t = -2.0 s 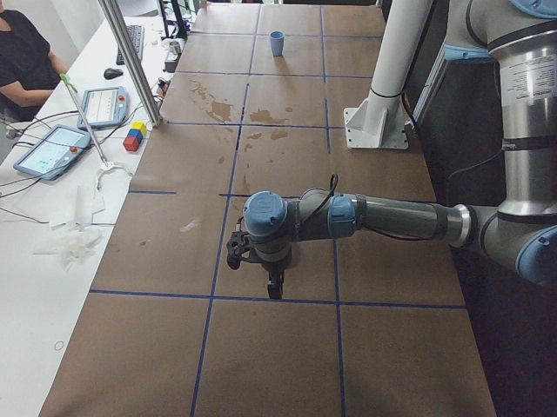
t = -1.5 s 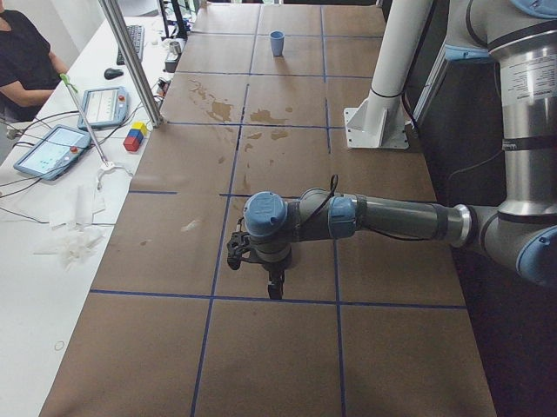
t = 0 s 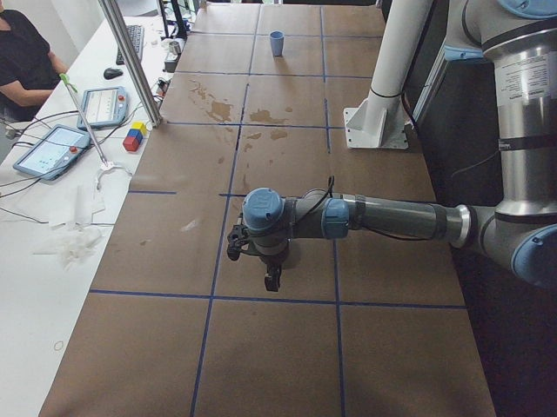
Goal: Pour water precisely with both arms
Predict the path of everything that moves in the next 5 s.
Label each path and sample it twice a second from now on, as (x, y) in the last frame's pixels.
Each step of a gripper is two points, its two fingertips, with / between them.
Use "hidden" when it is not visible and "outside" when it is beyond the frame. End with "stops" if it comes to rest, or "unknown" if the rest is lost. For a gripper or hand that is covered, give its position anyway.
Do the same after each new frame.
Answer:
light green bowl: hidden hidden hidden (273, 242) hidden hidden hidden hidden hidden (272, 119) (273, 120)
robot's left gripper: (276, 282)/(281, 253) (272, 263)/(276, 237) (270, 262)/(273, 237) (271, 266)/(274, 242) (273, 268)/(276, 246) (274, 260)/(275, 252) (267, 235)/(267, 235) (270, 179)/(270, 179) (280, 147)/(280, 147) (276, 132)/(276, 131) (275, 130)/(275, 129)

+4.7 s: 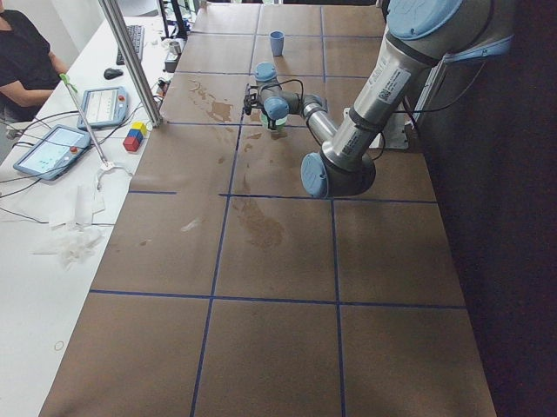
robot's left gripper: (275, 130)/(275, 130) (275, 129)/(275, 129) (275, 129)/(275, 129) (275, 130)/(275, 129) (274, 134)/(275, 122) (276, 130)/(277, 114) stops
robot's right gripper: (298, 4)/outside (298, 4)/outside (298, 4)/(296, 0) (298, 4)/(296, 0) (297, 5)/(295, 1) (295, 9)/(292, 5) (292, 19)/(290, 14) (291, 28)/(289, 23) (292, 28)/(290, 22) (291, 32)/(289, 25) (289, 35)/(287, 28)

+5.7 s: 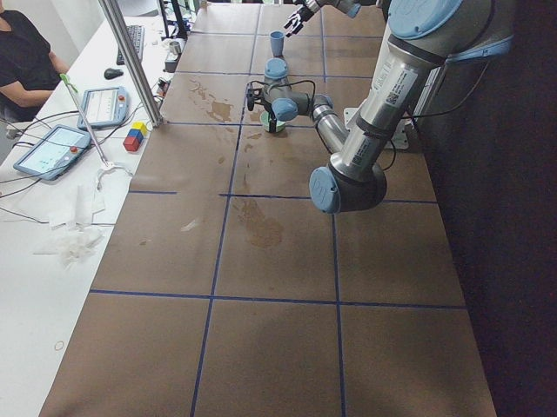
robot's right gripper: (287, 38)/(286, 30) (287, 40)/(285, 31) (287, 40)/(286, 31) (287, 42)/(286, 32) (286, 44)/(285, 34) (284, 48)/(283, 38) (283, 51)/(282, 41) (283, 53)/(282, 43) stops

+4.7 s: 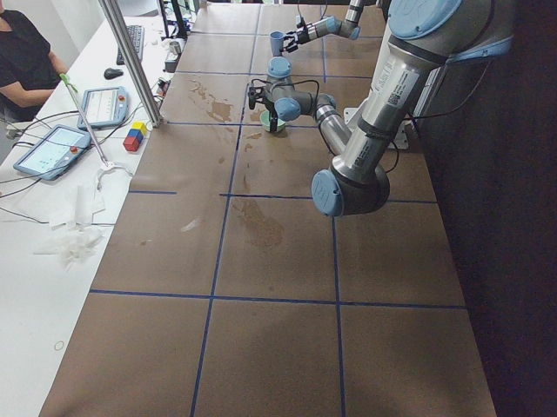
blue cup: (277, 43) (277, 43) (277, 43) (277, 43) (276, 43) (274, 43) (274, 41) (270, 37) (266, 40) (264, 46) (267, 61)
robot's right gripper: (279, 52)/(279, 43) (278, 54)/(278, 44) (276, 53)/(277, 44) (275, 53)/(275, 44) (273, 54)/(273, 44) (272, 53)/(273, 43) (271, 49)/(271, 40) (268, 45)/(268, 36) (261, 51)/(260, 43) (260, 59)/(258, 51) (263, 79)/(261, 69)

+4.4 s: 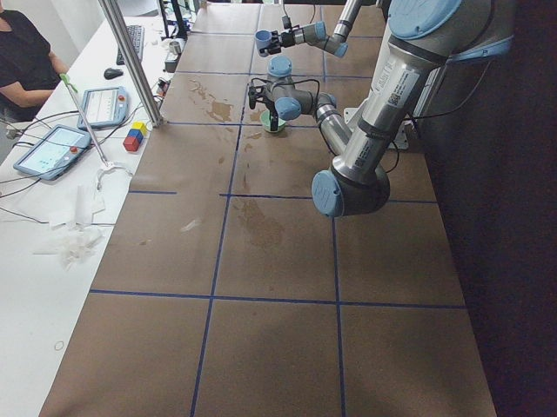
blue cup: (263, 43) (266, 58) (270, 73) hidden hidden hidden hidden hidden hidden hidden hidden
robot's right gripper: (259, 55)/(258, 46) (262, 75)/(260, 65) (267, 86)/(265, 73) (269, 93)/(266, 78) (270, 96)/(266, 81) stops

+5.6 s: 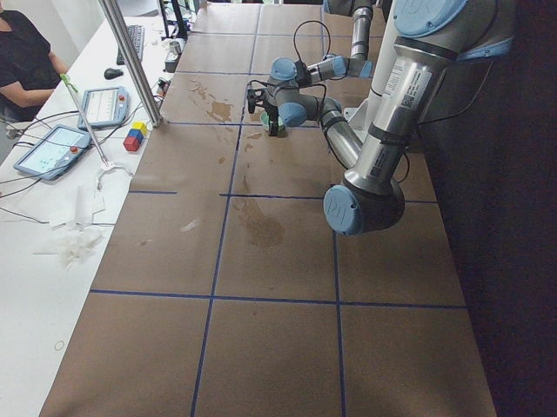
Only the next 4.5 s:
robot's right gripper: (273, 96)/(269, 82) (275, 84)/(273, 75) (279, 61)/(276, 55) (281, 43)/(280, 38) (281, 44)/(280, 37) (280, 47)/(280, 40) stops

